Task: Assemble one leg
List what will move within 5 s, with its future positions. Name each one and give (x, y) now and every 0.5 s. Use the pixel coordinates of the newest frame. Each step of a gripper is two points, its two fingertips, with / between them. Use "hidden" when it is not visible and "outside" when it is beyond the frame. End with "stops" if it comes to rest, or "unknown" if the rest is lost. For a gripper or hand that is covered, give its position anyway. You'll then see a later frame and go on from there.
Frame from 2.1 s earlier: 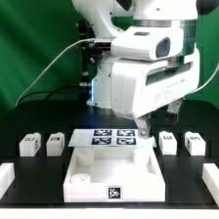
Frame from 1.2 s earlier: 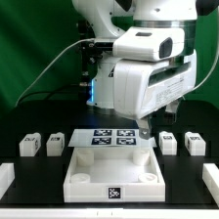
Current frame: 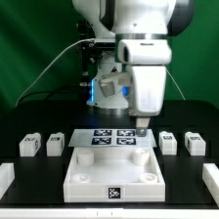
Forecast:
white square tabletop: (114, 173) (114, 173) (114, 173) (112, 175) (111, 177) (125, 179) (148, 184) (166, 187) stops
gripper: (138, 136)/(132, 127) (117, 153)/(117, 141) (114, 164)/(115, 151) (114, 158)/(115, 157) (114, 158)/(114, 157) (117, 159)/(117, 158) (150, 170)/(150, 169) (160, 171)/(160, 169) (160, 172)/(159, 168) (161, 178)/(157, 163) (160, 177)/(157, 161)

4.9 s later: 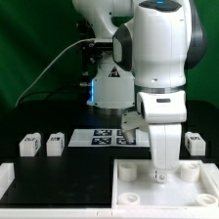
gripper: (161, 179)/(157, 163) (171, 148)/(176, 137) (180, 138)/(206, 131) (196, 139)/outside (188, 139)/outside (192, 127)/outside (192, 130)/outside (187, 139)/(217, 142) (185, 143)/(215, 145) (192, 144)/(208, 145) (193, 144)/(206, 145)

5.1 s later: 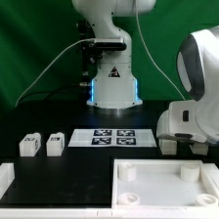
white table leg with tags: (197, 143) (198, 121) (204, 90) (214, 88) hidden (217, 103) (213, 109) (212, 112) (211, 116) (206, 135) (208, 154)
gripper: (193, 144)/(206, 145) (193, 122)/(208, 123) (197, 88)/(214, 88) (203, 83)/outside outside (212, 89)/outside (204, 94)/outside (205, 102)/outside (202, 103)/outside (196, 121)/(217, 119) (199, 144)/(217, 143)

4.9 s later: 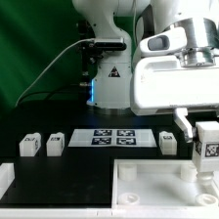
white table leg with tags: (207, 152) (209, 164) (212, 173) (212, 167) (209, 170) (208, 175) (206, 180) stops
gripper: (198, 141)/(217, 139) (200, 153)/outside (203, 162)/outside (201, 152)/outside (202, 157)/outside (197, 167)/(215, 166) (198, 169)/(216, 168) (186, 171)/outside (185, 171)/outside (183, 140)/outside (182, 147)/outside

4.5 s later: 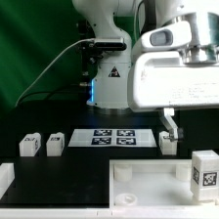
white square tabletop: (161, 187) (161, 187) (161, 187) (161, 187) (162, 187) (165, 187) stops
white table leg with tags: (205, 179) (205, 179) (205, 179) (205, 180) (205, 180) (206, 180) (209, 180) (210, 181) stops
gripper: (183, 140)/outside (182, 147)/outside (187, 161)/outside (183, 164)/outside (194, 162)/(214, 161) (198, 161)/outside (206, 160)/outside (211, 161)/(216, 169) (207, 158)/outside (188, 165)/outside (194, 171)/outside

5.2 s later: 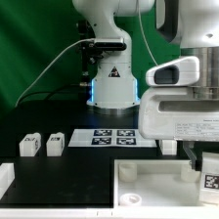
gripper: (200, 171)/outside (198, 169)/(214, 175) (202, 167)/(206, 175) (202, 162)/(216, 178) (194, 164)/outside (184, 173)/outside (198, 172)/outside (197, 169)/(212, 177) (204, 167)/(208, 176) (203, 162)/outside (193, 165)/outside

